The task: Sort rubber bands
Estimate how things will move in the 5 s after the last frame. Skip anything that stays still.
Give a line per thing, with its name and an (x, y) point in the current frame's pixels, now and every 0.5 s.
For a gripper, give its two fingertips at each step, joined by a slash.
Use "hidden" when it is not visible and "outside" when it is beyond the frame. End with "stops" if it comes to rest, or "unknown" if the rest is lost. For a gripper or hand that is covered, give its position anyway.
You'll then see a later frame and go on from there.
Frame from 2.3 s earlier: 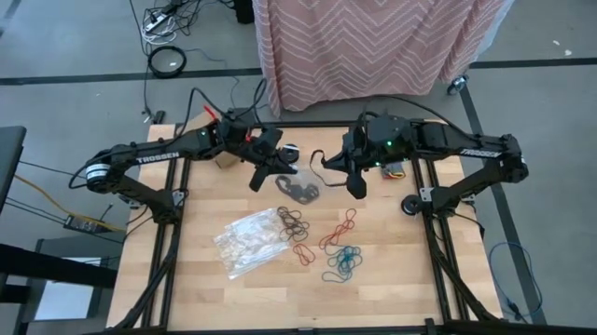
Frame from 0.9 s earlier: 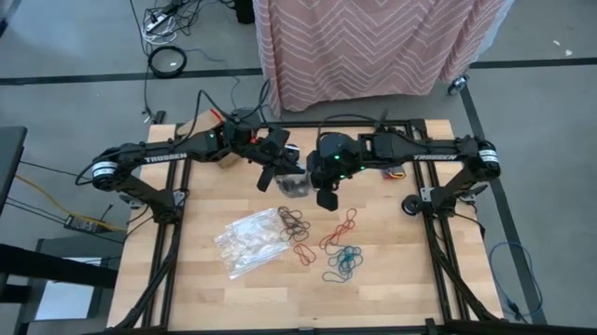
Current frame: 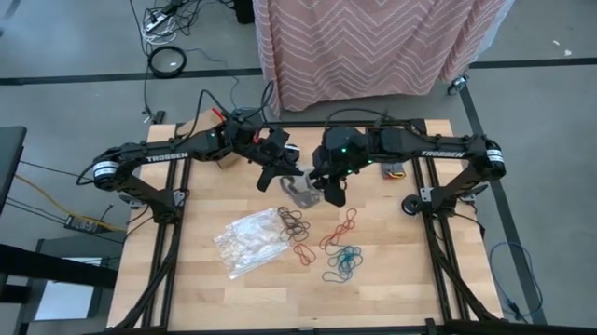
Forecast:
black rubber band: (315, 184) (325, 182) (331, 178) (329, 176) (329, 175) (330, 174) (331, 173) (329, 175) (323, 177) (318, 180) (318, 179)
robot's right gripper: (309, 188)/(309, 180) (326, 175)/(327, 166) (347, 180)/(348, 174) (342, 182)/(344, 177) (347, 178)/(348, 173) (348, 175)/(350, 170) (354, 168)/(356, 163) (348, 171)/(351, 167) (335, 166)/(335, 165) (316, 173)/(316, 173) (310, 177)/(310, 177)

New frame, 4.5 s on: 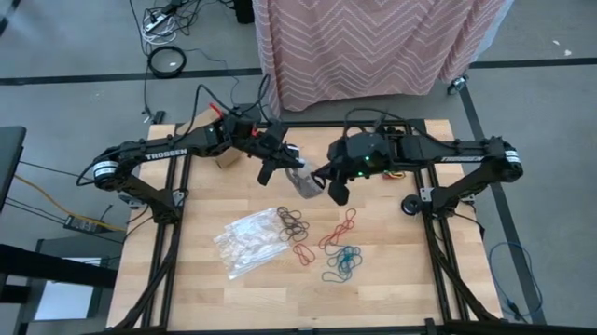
clear bag with black rubber bands: (305, 180) (305, 180) (306, 181) (311, 155) (308, 146) (312, 148) (311, 152) (311, 156) stops
black rubber band: (318, 180) (318, 179) (317, 179) (328, 149) (323, 140) (329, 141) (329, 146) (328, 150) stops
robot's left gripper: (303, 166)/(303, 166) (304, 166)/(304, 166) (303, 167)/(303, 167) (309, 128)/(309, 128) (311, 128)/(311, 128) (311, 138)/(311, 138) (310, 144)/(310, 144) stops
robot's right gripper: (316, 173)/(316, 173) (310, 177)/(310, 177) (320, 179)/(321, 172) (350, 153)/(351, 144) (353, 149)/(354, 141) (337, 140)/(340, 132) (338, 146)/(340, 138) (341, 144)/(341, 144) (326, 151)/(326, 151) (322, 155)/(322, 155) (328, 147)/(328, 147)

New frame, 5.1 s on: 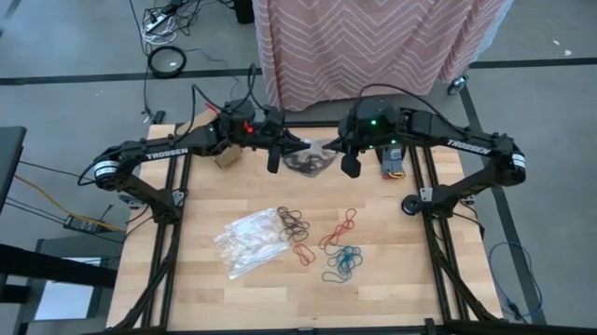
robot's right gripper: (327, 147)/(327, 147) (323, 156)/(323, 156) (334, 143)/(334, 143) (332, 144)/(332, 139) (313, 152)/(313, 142) (314, 145)/(314, 145) (316, 149)/(316, 149) (316, 150)/(316, 150) (314, 147)/(314, 145) (313, 145)/(313, 138) (313, 146)/(313, 140)

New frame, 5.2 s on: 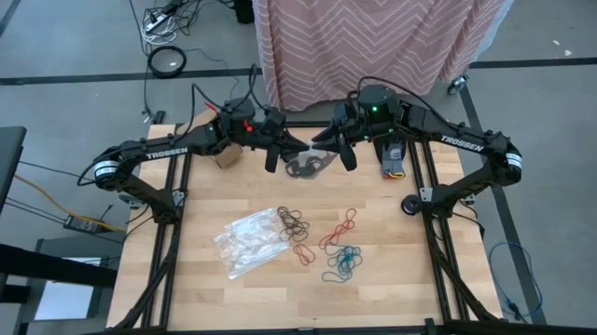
clear bag with black rubber bands: (311, 160) (311, 162) (311, 164) (311, 166) (310, 169) (309, 171) (305, 168) (301, 162) (297, 154) (294, 147) (293, 142)
black rubber band: (326, 159) (327, 159) (327, 160) (327, 162) (327, 165) (326, 167) (321, 167) (317, 166) (313, 162) (309, 156) (306, 152)
robot's left gripper: (308, 148)/(308, 148) (310, 148)/(310, 148) (310, 151)/(310, 151) (310, 155)/(310, 155) (310, 154)/(310, 154) (310, 153)/(310, 153) (311, 150)/(311, 150) (305, 142)/(305, 142) (301, 135)/(301, 135) (295, 127)/(295, 127) (291, 121)/(291, 121)
robot's right gripper: (313, 146)/(313, 141) (313, 147)/(313, 142) (313, 147)/(312, 144) (309, 153)/(308, 151) (311, 153)/(311, 153) (314, 155)/(314, 155) (316, 157)/(316, 157) stops

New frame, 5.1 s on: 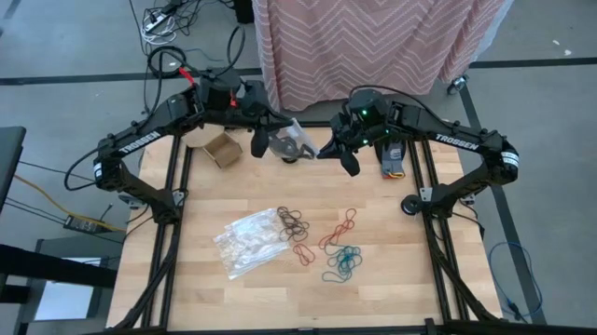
clear bag with black rubber bands: (293, 140) (291, 138) (311, 141) (329, 130) (340, 137) (332, 137) (349, 144) stops
black rubber band: (306, 152) (304, 149) (314, 153) (332, 141) (342, 146) (336, 141) (341, 137) stops
robot's left gripper: (290, 120)/(290, 120) (290, 116)/(290, 117) (289, 114)/(290, 121) (291, 146)/(292, 152) (293, 158)/(295, 165) (295, 153)/(296, 159) (293, 155)/(294, 161) (289, 153)/(291, 160) (292, 180)/(293, 185) (292, 187)/(293, 190) (261, 210)/(262, 216)
robot's right gripper: (319, 158)/(319, 158) (318, 157)/(318, 157) (318, 152)/(318, 152) (337, 138)/(337, 138) (352, 143)/(352, 143) (346, 142)/(346, 142) (368, 158)/(370, 157) (358, 144)/(365, 143) (354, 164)/(357, 161) (331, 203)/(332, 197) (305, 220)/(307, 215)

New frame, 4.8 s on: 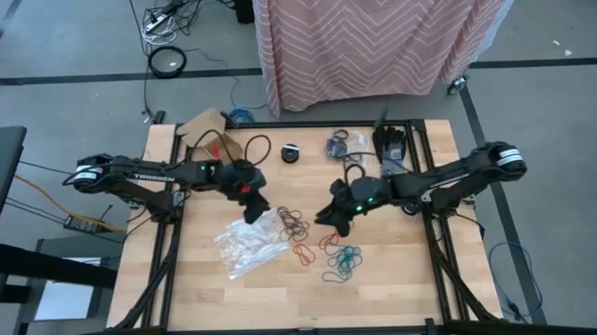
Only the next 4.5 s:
empty clear zip bag: (251, 240) (251, 240) (251, 240) (256, 239) (261, 237) (278, 234) (285, 190) (285, 187) (285, 183) (283, 179)
robot's left gripper: (268, 205)/(270, 210) (261, 219)/(261, 223) (243, 216)/(245, 221) (242, 221)/(244, 227) (242, 227)/(243, 229) (256, 228)/(256, 228) (259, 199)/(259, 199) (258, 173)/(258, 173) stops
robot's right gripper: (315, 221)/(316, 216) (296, 221)/(299, 218) (299, 217)/(302, 214) (302, 218)/(305, 215) (303, 219)/(306, 216) (299, 220)/(301, 217) (298, 192)/(297, 188) (317, 152)/(316, 145) (301, 165)/(301, 157) (299, 172)/(299, 169)

